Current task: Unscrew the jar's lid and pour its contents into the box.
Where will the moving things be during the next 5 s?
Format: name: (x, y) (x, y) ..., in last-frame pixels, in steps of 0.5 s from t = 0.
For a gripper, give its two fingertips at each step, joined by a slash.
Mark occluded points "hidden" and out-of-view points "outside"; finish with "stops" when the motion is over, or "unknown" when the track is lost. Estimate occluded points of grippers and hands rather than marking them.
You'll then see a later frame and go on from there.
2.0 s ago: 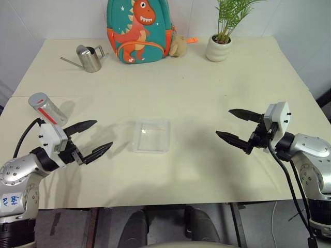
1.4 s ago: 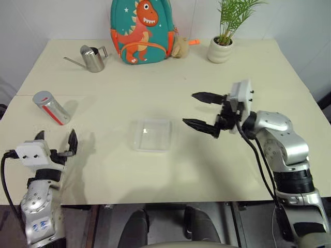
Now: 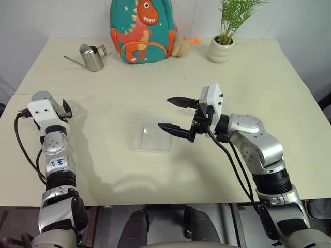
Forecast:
silver jar with red stripe: (53, 109) (67, 97) (121, 114) (142, 119) (144, 120) (146, 121) (158, 130) (144, 117) stops
gray lid with red arrow: (42, 98) (56, 84) (116, 97) (139, 103) (141, 104) (143, 105) (156, 117) (141, 101) (146, 101) stops
left gripper: (39, 101)/(64, 99) (57, 89)/(76, 88) (122, 101)/(133, 111) (143, 105)/(152, 119) (145, 106)/(154, 121) (148, 106)/(157, 122) (164, 118)/(169, 137) (148, 104)/(153, 122) (151, 103)/(158, 120) stops
right gripper: (167, 100)/(157, 124) (173, 94)/(162, 118) (151, 77)/(138, 103) (138, 86)/(126, 111) (135, 91)/(125, 114) (134, 95)/(129, 114) (140, 109)/(146, 134) (142, 84)/(143, 119) (137, 81)/(132, 112) (140, 81)/(135, 111) (144, 79)/(137, 109)

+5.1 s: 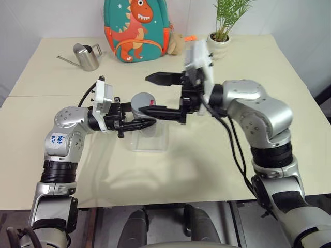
silver jar with red stripe: (146, 118) (146, 117) (146, 116) (146, 116) (146, 116) (146, 116) (146, 116) (146, 116) (144, 115) (138, 110) (136, 106)
gray lid with red arrow: (143, 102) (144, 101) (143, 100) (143, 100) (143, 100) (143, 100) (143, 101) (144, 93) (165, 91) (220, 122) (223, 129)
left gripper: (149, 105)/(156, 121) (150, 104)/(157, 120) (150, 103)/(157, 119) (149, 103)/(157, 119) (149, 103)/(157, 119) (149, 104)/(157, 119) (149, 104)/(157, 119) (149, 104)/(157, 119) (147, 103)/(155, 118) (141, 99)/(149, 113) (140, 95)/(148, 108)
right gripper: (145, 78)/(138, 109) (143, 80)/(134, 107) (177, 68)/(166, 95) (157, 74)/(149, 102) (138, 80)/(130, 109) (142, 81)/(136, 110) (143, 84)/(137, 113) (141, 79)/(135, 103) (162, 81)/(156, 96) (221, 114)/(210, 124) (223, 114)/(210, 129)

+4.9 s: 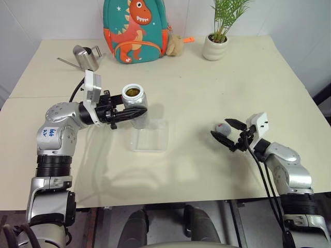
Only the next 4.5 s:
silver jar with red stripe: (137, 107) (135, 96) (132, 83) (143, 85) (134, 89) (108, 101) (71, 109) (69, 117) (71, 117) (68, 118)
small brown pellet: hidden hidden hidden (160, 135) (159, 132) (157, 132) (157, 132) stops
small brown pellet: hidden hidden hidden (156, 133) (144, 143) (139, 147) stops
left gripper: (140, 96)/(148, 109) (139, 93)/(146, 93) (138, 89)/(143, 74) (152, 93)/(156, 87) (139, 92)/(146, 93) (101, 90)/(118, 98) (60, 101)/(80, 102) (52, 110)/(83, 110) (43, 124)/(66, 137) (105, 118)/(117, 143)
right gripper: (224, 119)/(210, 131) (214, 111)/(202, 130) (201, 107)/(192, 131) (198, 106)/(189, 129) (196, 109)/(187, 131) (195, 118)/(188, 141) (190, 127)/(183, 152) (186, 124)/(178, 148) (190, 126)/(184, 149) (205, 120)/(200, 145)

